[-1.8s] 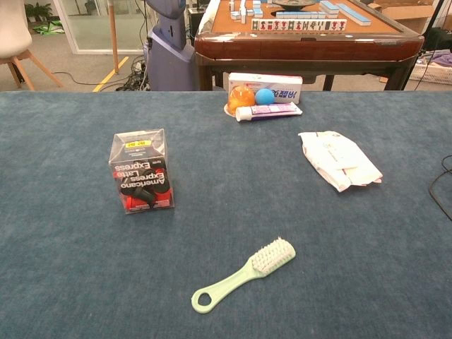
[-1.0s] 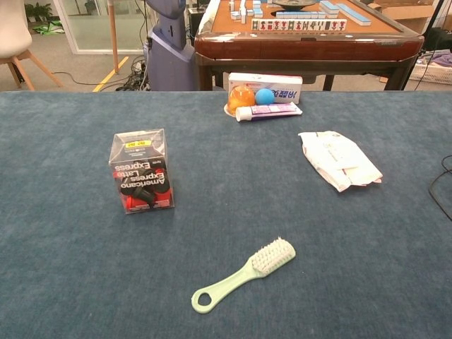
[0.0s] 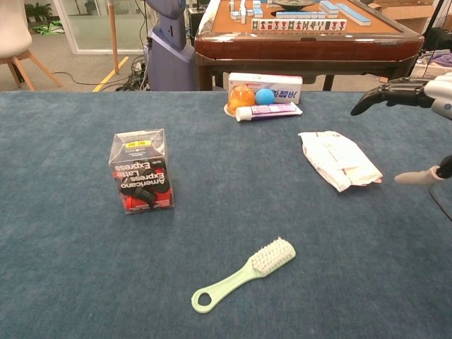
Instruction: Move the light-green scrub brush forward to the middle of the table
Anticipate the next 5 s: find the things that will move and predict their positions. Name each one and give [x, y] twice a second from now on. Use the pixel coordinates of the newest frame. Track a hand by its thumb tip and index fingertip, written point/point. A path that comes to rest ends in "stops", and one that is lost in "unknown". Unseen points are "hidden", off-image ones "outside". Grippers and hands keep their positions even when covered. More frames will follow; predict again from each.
light-green scrub brush: [245, 275] [245, 275] [245, 275] [245, 275] [245, 275] [245, 275] [245, 275] [245, 274] [245, 269] [248, 262] [252, 256]
silver and black robot hand: [397, 179]/[352, 113] [350, 207]/[296, 134] [329, 234]/[266, 161] [309, 251]/[242, 180] [290, 261]/[222, 190] [272, 269]/[204, 197] [261, 275]/[196, 201] [257, 278]/[194, 204] [259, 271]/[199, 196] [263, 262]/[205, 188] [266, 253]/[211, 179]

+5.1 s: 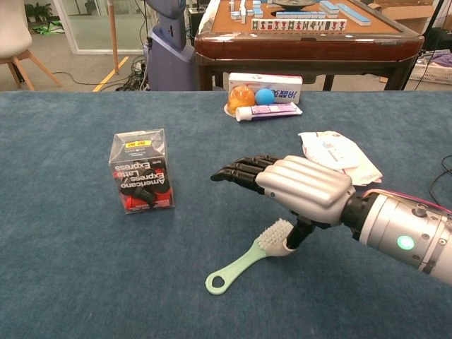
light-green scrub brush: [253, 255] [255, 251] [256, 249] [257, 248] [259, 243] [264, 233] [267, 221] [264, 212] [258, 203] [250, 196] [247, 192]
silver and black robot hand: [267, 251]/[213, 177] [269, 246]/[217, 174] [272, 240]/[220, 169] [273, 237]/[225, 169] [276, 229]/[231, 165] [280, 218]/[238, 154] [279, 205]/[241, 142] [273, 194]/[240, 132] [264, 185]/[237, 124] [256, 177]/[233, 116] [259, 168]/[235, 103]

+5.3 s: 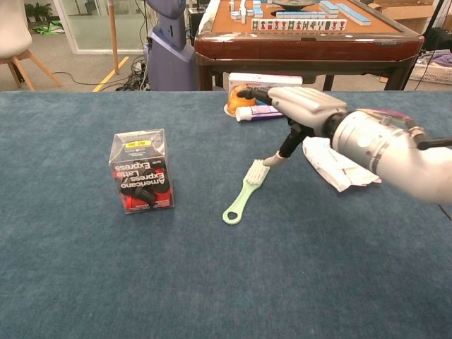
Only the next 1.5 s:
silver and black robot hand: [265, 162]/[238, 94] [368, 135]/[338, 49] outside outside

